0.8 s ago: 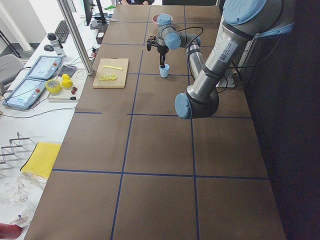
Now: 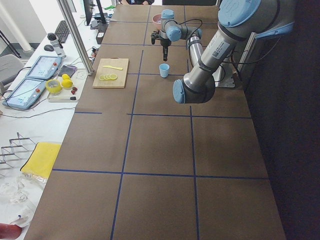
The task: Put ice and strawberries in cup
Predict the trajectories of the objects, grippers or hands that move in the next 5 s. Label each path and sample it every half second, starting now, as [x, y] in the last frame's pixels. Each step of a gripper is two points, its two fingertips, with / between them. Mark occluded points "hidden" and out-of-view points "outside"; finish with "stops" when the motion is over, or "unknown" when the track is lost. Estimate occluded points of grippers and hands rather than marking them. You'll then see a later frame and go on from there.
robot's left gripper: [165, 61]/[165, 59] [165, 62]/[165, 56] [165, 63]/[165, 55] [161, 74]/[163, 66] [144, 99]/[150, 90] [132, 138]/[140, 124] [140, 174]/[147, 156] [139, 184]/[145, 165] [141, 187]/[145, 167] stops

